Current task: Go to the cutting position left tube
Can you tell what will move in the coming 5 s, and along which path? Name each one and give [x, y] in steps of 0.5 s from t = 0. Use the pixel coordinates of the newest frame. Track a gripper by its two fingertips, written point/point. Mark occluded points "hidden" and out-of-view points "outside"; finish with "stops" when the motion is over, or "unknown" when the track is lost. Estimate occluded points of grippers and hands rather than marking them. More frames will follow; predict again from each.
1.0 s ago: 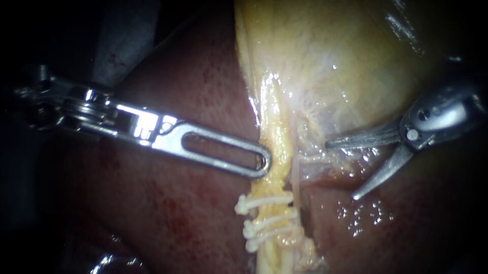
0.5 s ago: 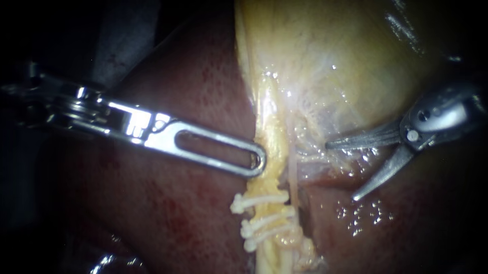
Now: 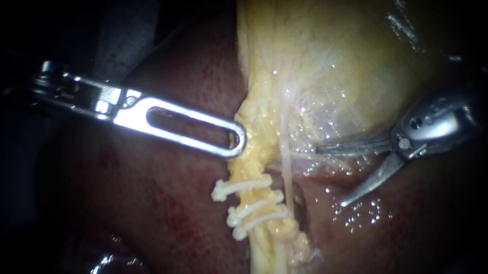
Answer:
left gripper: [246, 142]/[240, 141] [246, 144]/[241, 143] [248, 146]/[243, 145] [250, 148]/[244, 146] [250, 148]/[245, 146] [251, 148]/[246, 146] [252, 148]/[247, 147] stops
right gripper: [315, 150]/[342, 205] [296, 136]/[308, 190] [282, 150]/[288, 201] [271, 164]/[275, 213] [268, 174]/[270, 223] [268, 176]/[263, 224] [266, 179]/[257, 225] [262, 183]/[251, 225] [258, 186]/[245, 226] [258, 186]/[242, 223] [244, 196]/[232, 218]

